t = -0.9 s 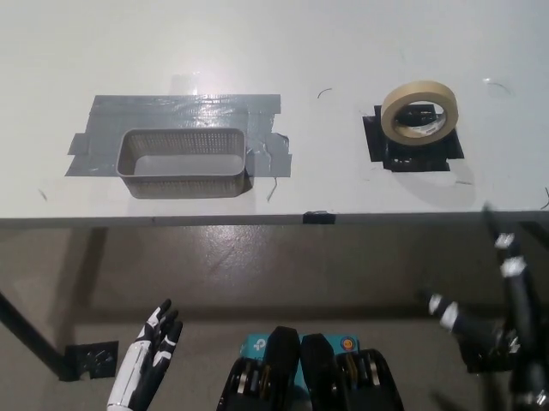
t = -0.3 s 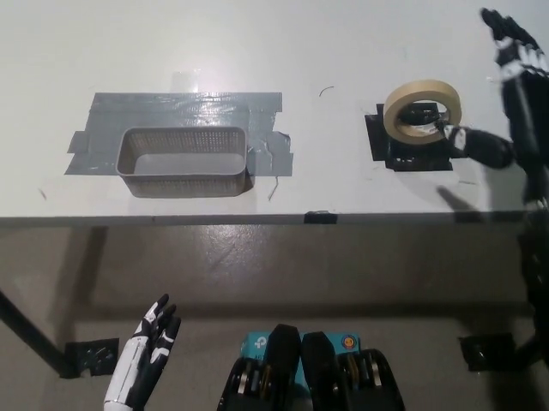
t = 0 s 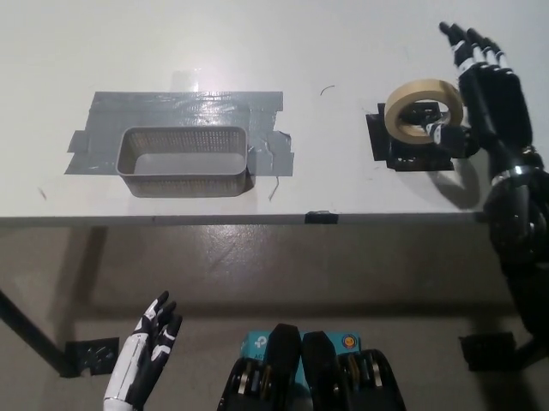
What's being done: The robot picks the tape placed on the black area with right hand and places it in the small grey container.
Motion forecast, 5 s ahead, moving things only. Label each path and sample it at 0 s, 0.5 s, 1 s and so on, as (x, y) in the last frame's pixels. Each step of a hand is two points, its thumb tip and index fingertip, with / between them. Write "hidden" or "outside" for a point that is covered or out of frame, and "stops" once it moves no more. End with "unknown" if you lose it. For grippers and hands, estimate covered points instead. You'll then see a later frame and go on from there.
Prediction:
beige masking tape roll: (422, 112) (422, 112) (422, 112) (422, 112) (419, 118) (387, 89) (246, 77) (187, 145) (201, 128) (190, 83) (203, 108)
left robot hand: (179, 316)/(167, 292) (183, 317)/(168, 291) (188, 319)/(172, 292) (191, 319)/(175, 293) (194, 319)/(177, 292) (194, 314)/(177, 286) (201, 314)/(190, 288) (207, 316)/(202, 291) (229, 321)/(220, 290) (242, 322)/(234, 290) (250, 322)/(241, 287)
right robot hand: (425, 128)/(442, 24) (417, 124)/(420, 31) (419, 122)/(417, 34) (425, 121)/(422, 50) (424, 120)/(421, 77) (396, 94)/(394, 54) (250, 67)/(220, 21) (186, 128)/(154, 94) (198, 112)/(168, 78) (186, 70)/(158, 20) (200, 97)/(171, 8)

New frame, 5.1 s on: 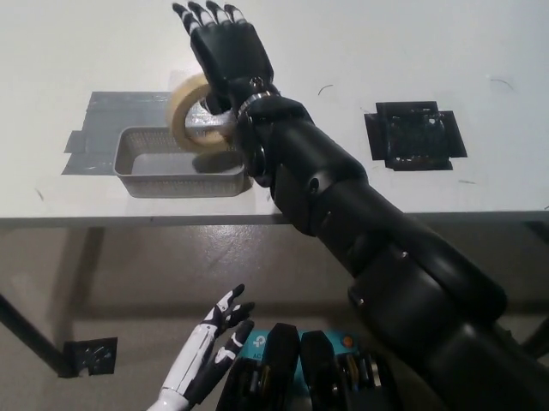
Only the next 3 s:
beige masking tape roll: (206, 113) (197, 145) stops
left robot hand: (251, 322)/(243, 286) (265, 312)/(257, 273) (274, 313)/(259, 266) (252, 295)/(248, 258) (226, 285)/(223, 256) (188, 269)/(187, 250) (176, 294)/(174, 276)
right robot hand: (202, 103)/(174, 6) (231, 142)/(209, 48) (238, 146)/(226, 58) (287, 98)/(308, 10) (373, 236)/(424, 161) (395, 331)/(448, 255) (383, 336)/(433, 260)

